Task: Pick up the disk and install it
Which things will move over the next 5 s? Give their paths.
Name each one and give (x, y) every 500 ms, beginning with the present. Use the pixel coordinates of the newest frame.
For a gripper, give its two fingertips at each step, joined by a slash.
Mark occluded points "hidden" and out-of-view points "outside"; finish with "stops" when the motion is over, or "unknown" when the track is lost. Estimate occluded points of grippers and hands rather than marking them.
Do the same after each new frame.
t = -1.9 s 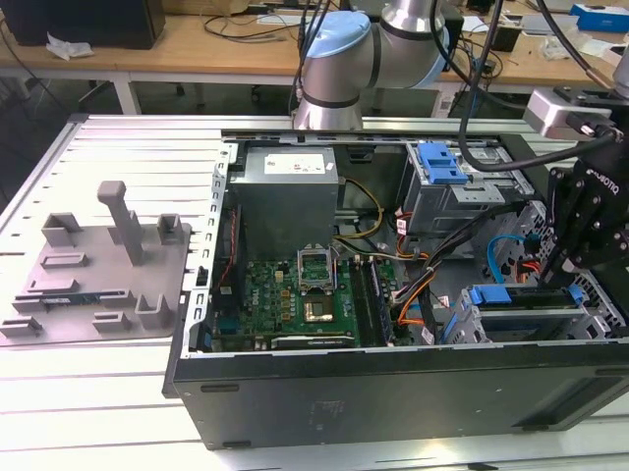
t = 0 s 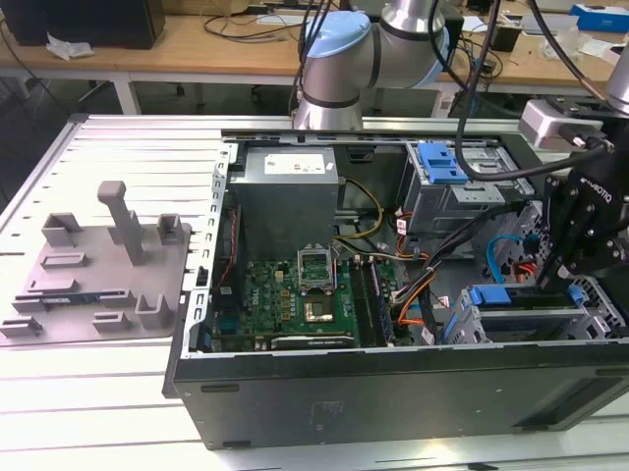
gripper: (550, 282)/(553, 287) (553, 268)/(564, 283) (560, 245)/(584, 276) (559, 242)/(586, 277) (560, 242)/(586, 277) (560, 242)/(586, 277) (559, 240)/(586, 274) (559, 232)/(587, 255) (555, 231)/(573, 244) (539, 231)/(556, 243) (535, 231)/(552, 243)

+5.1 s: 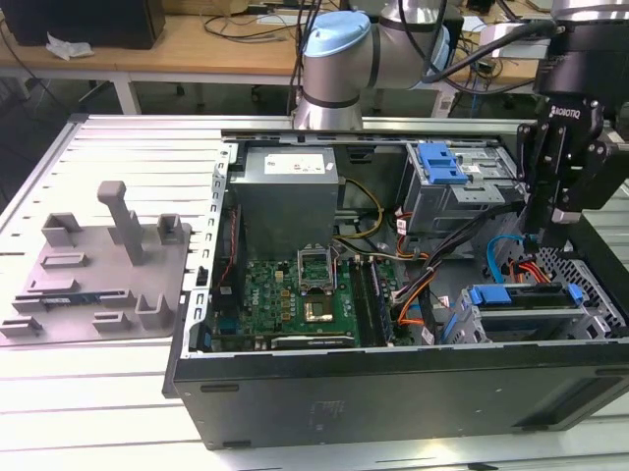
gripper: (534, 230)/(551, 242) (533, 232)/(549, 243) (531, 234)/(547, 246) (532, 235)/(547, 246) (535, 236)/(546, 245) (535, 238)/(546, 247) (534, 240)/(545, 248) (533, 241)/(544, 250) (530, 239)/(540, 249) stops

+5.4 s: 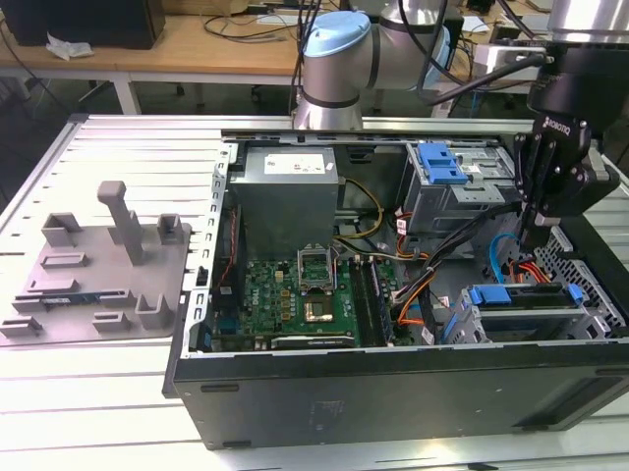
blue SATA cable: (506, 251) (507, 254) (508, 255) (508, 255) (509, 259) stops
gripper: (531, 239)/(534, 242) (534, 244)/(536, 247) (535, 247)/(538, 251) (537, 251)/(540, 255) (540, 264)/(543, 268) (540, 265)/(543, 269) (539, 265)/(542, 269) (538, 265)/(540, 269) (538, 268)/(541, 272) stops

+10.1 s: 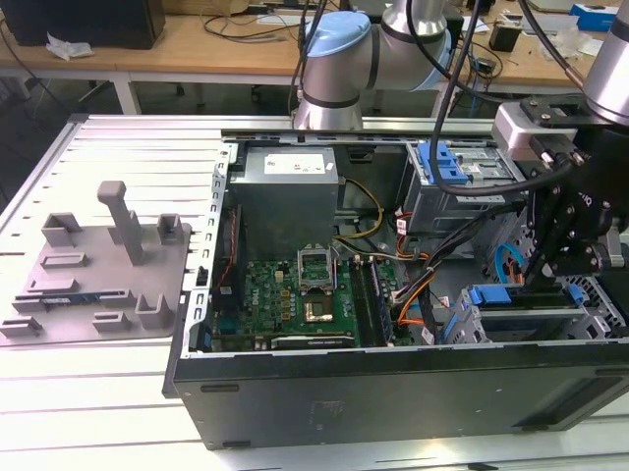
gripper: (537, 276)/(539, 281) (536, 277)/(539, 282) (536, 277)/(538, 282) (535, 278)/(538, 283) (535, 279)/(537, 284) (533, 281)/(536, 286) (532, 280)/(536, 287) (536, 263)/(551, 287) (536, 249)/(563, 291) stops

